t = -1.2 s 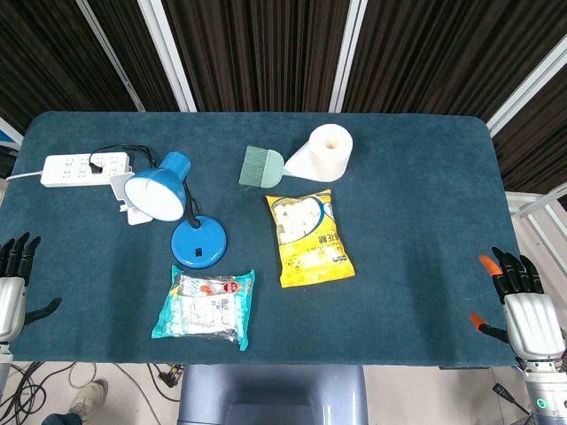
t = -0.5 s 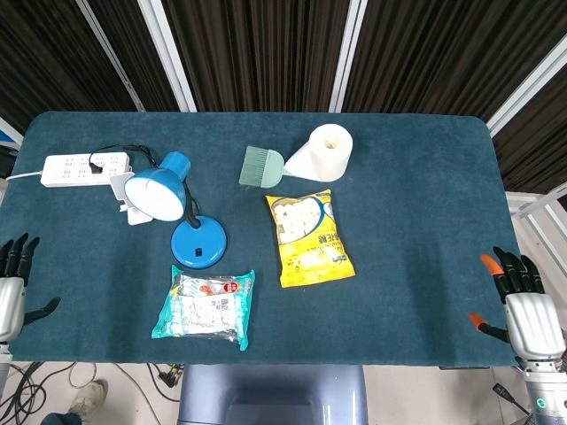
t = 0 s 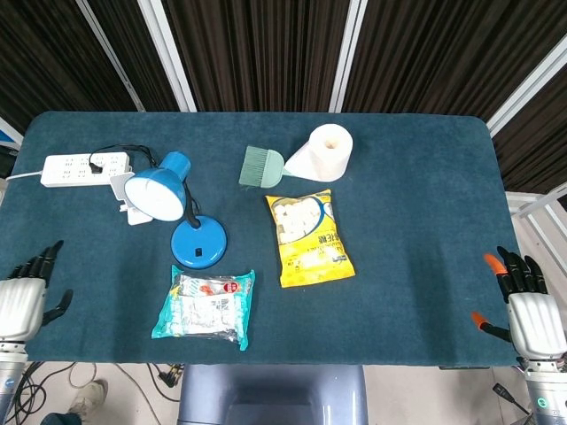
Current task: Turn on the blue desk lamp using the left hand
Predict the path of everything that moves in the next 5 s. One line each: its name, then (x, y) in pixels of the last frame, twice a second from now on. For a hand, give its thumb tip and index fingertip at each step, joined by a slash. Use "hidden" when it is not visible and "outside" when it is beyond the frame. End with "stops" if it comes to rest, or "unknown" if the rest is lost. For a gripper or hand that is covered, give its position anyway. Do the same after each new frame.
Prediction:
left hand: (70, 291)/(61, 242) (111, 280)/(124, 243) (156, 276)/(170, 243) (176, 277)/(188, 242) (180, 278)/(192, 243) (182, 284)/(198, 251) (184, 287)/(198, 252) (184, 288)/(198, 253) (181, 283)/(196, 246) (155, 287)/(165, 239) (98, 302)/(94, 243)
right hand: (473, 313)/(485, 255) (476, 311)/(492, 253) (476, 311)/(492, 253) (478, 309)/(494, 252) (478, 309)/(497, 251) (479, 308)/(498, 251) (479, 308)/(499, 251) (479, 308)/(498, 251) (477, 308)/(496, 251) (475, 308)/(494, 251) (473, 309)/(491, 252)

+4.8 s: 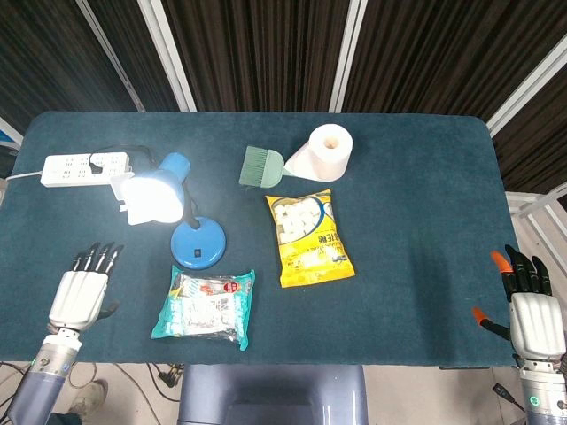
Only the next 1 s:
left hand: (117, 305)/(121, 246) (70, 297)/(52, 238) (58, 301)/(37, 241)

